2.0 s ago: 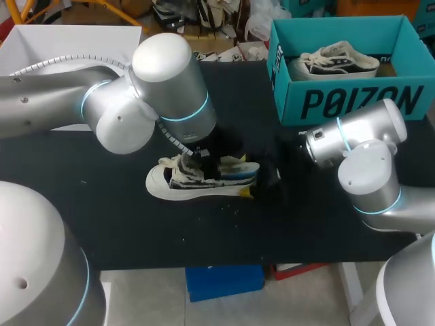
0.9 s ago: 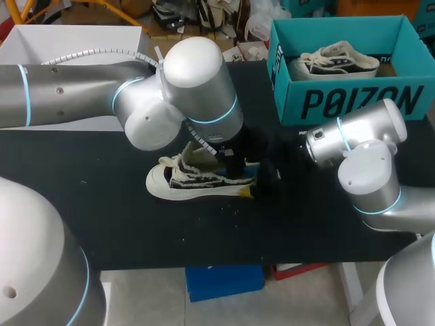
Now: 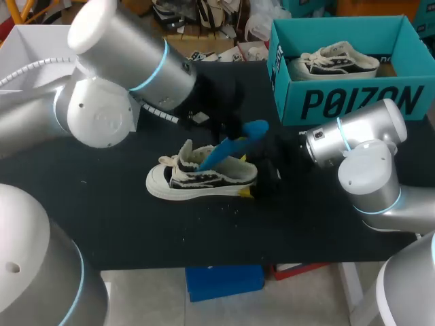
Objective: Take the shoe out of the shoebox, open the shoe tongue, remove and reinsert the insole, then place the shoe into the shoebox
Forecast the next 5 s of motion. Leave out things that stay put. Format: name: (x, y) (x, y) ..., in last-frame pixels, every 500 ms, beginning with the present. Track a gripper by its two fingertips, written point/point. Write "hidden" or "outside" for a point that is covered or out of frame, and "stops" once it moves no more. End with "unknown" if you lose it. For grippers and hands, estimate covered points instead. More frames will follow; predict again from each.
blue and white insole: (228, 150) (245, 109) (245, 107) (257, 102) (262, 95) (256, 86) (251, 77) stops
robot's left gripper: (248, 136)/(248, 138) (256, 85)/(256, 88) (251, 84)/(251, 86) (251, 63)/(250, 64) (249, 50)/(248, 51) (249, 34)/(247, 35) stops
robot's right gripper: (238, 193)/(236, 170) (238, 193)/(236, 170) (238, 193)/(236, 170) (238, 193)/(236, 170) (238, 193)/(236, 170) (238, 193)/(236, 170) (244, 193)/(238, 167) (248, 180)/(241, 156) (239, 181)/(233, 155) (233, 180)/(228, 154) (228, 179)/(223, 154)

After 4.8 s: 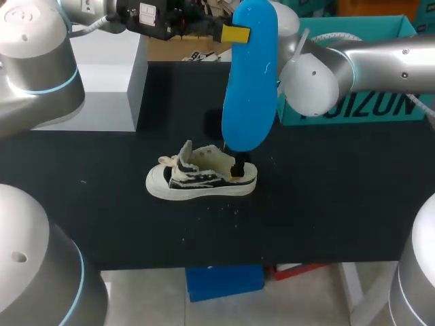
robot's right gripper: (231, 180)/(226, 155) (226, 179)/(219, 153) (233, 184)/(226, 156) (235, 190)/(230, 163) (241, 196)/(236, 169) (249, 196)/(244, 169) (252, 177)/(246, 152) (234, 169)/(227, 146) (217, 166)/(212, 149) (209, 168)/(206, 159) (205, 166)/(205, 165)

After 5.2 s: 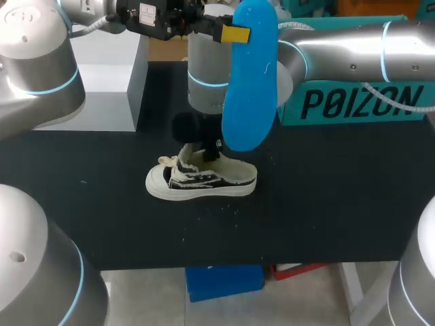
black and white canvas shoe: (201, 176) (211, 157) (227, 139) (228, 140) (225, 144) (226, 151) (227, 158) stops
robot's right gripper: (205, 166)/(205, 165) (220, 146)/(220, 145) (233, 120)/(233, 120) (233, 127)/(233, 127) (233, 136)/(234, 136) (228, 146)/(229, 146) (229, 152)/(238, 152) (228, 128)/(261, 133) (240, 115)/(272, 126) (246, 112)/(273, 130) (253, 99)/(272, 123)

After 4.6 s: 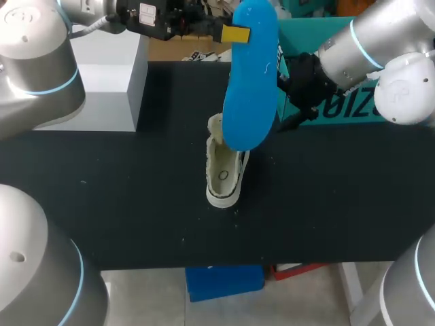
blue and white insole: (251, 77) (251, 77) (251, 77) (256, 81) (255, 103) (257, 120) (263, 143) (259, 157) (255, 172) (250, 183) (246, 185)
robot's left gripper: (250, 34)/(248, 35) (250, 34)/(248, 35) (250, 34)/(248, 35) (261, 51)/(260, 53) (264, 86)/(264, 89) (265, 91)/(264, 95) (273, 149)/(272, 153) (262, 162)/(261, 165) (266, 189)/(264, 192) (255, 207)/(253, 210) (256, 213)/(254, 215)
robot's right gripper: (247, 108)/(273, 128) (254, 99)/(272, 124) (255, 100)/(266, 125) stops

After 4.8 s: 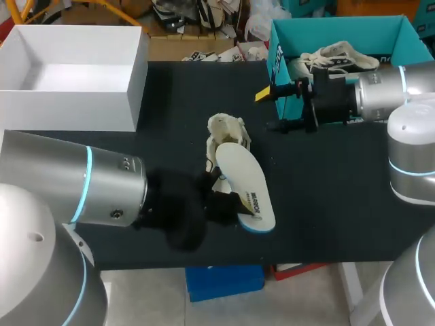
blue and white insole: (246, 187) (247, 183) (248, 178) (248, 178) (248, 180) (246, 164) (243, 147) (235, 141) (232, 134) stops
robot's left gripper: (252, 211)/(250, 213) (259, 217)/(256, 219) (256, 210)/(254, 212) (251, 206)/(250, 207) (247, 217)/(246, 219) (248, 192)/(248, 194) (245, 179)/(245, 180) (239, 171)/(238, 172) (237, 165)/(237, 167) stops
robot's right gripper: (255, 100)/(264, 125) (255, 100)/(264, 125) (255, 100)/(264, 125) (255, 100)/(264, 125) (255, 100)/(264, 125) (255, 100)/(264, 125) (255, 100)/(264, 125) (255, 100)/(264, 125) (254, 102)/(263, 127) (248, 113)/(256, 136) (234, 114)/(244, 135)

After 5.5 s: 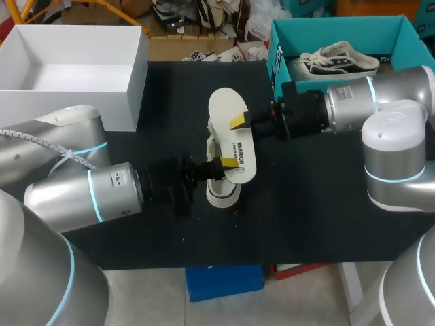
robot's left gripper: (237, 165)/(237, 167) (237, 165)/(237, 166) (232, 168)/(229, 181) (210, 162)/(203, 187) (214, 158)/(205, 186) (222, 151)/(214, 184) (224, 153)/(213, 182) (220, 131)/(207, 163) (225, 105)/(215, 144) (223, 105)/(214, 145) (229, 76)/(229, 121)

